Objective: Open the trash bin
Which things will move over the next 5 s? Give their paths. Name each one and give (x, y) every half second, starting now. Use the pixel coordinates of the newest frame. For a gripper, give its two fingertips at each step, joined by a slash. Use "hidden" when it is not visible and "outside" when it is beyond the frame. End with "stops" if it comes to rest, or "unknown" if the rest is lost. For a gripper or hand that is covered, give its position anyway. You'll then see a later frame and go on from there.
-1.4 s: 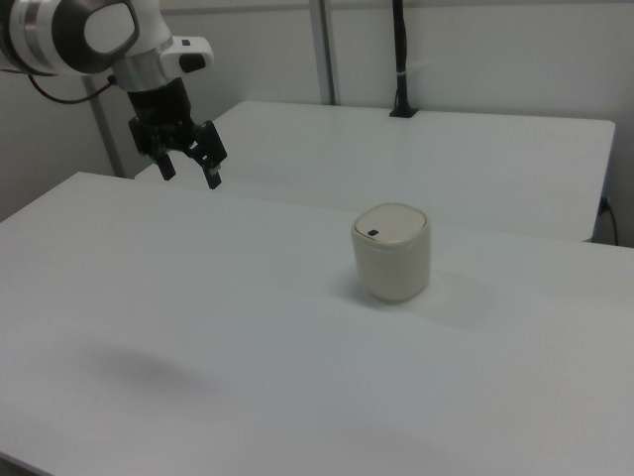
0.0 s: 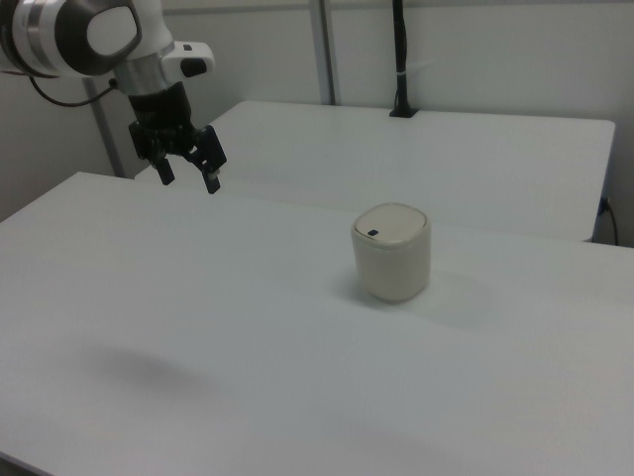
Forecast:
small cream trash bin with lid: (391, 251) (391, 251) (391, 251) (391, 251) (391, 251) (392, 251) (392, 251) (393, 248) (395, 244) (397, 239) (397, 238)
gripper: (214, 190)/(172, 182) (215, 190)/(173, 182) (219, 191)/(182, 186) (259, 165)/(258, 164) (324, 162)/(323, 162) (363, 196)/(363, 196) (370, 223)/(370, 222) (376, 225)/(375, 225) (374, 205)/(374, 205) (317, 178)/(313, 174) (236, 183)/(219, 167)

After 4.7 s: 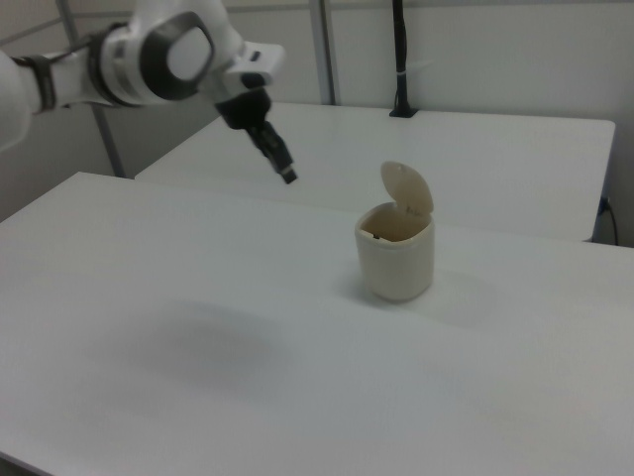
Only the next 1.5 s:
gripper: (295, 179)/(287, 171) (213, 183)/(192, 166) (198, 184)/(164, 175) unknown

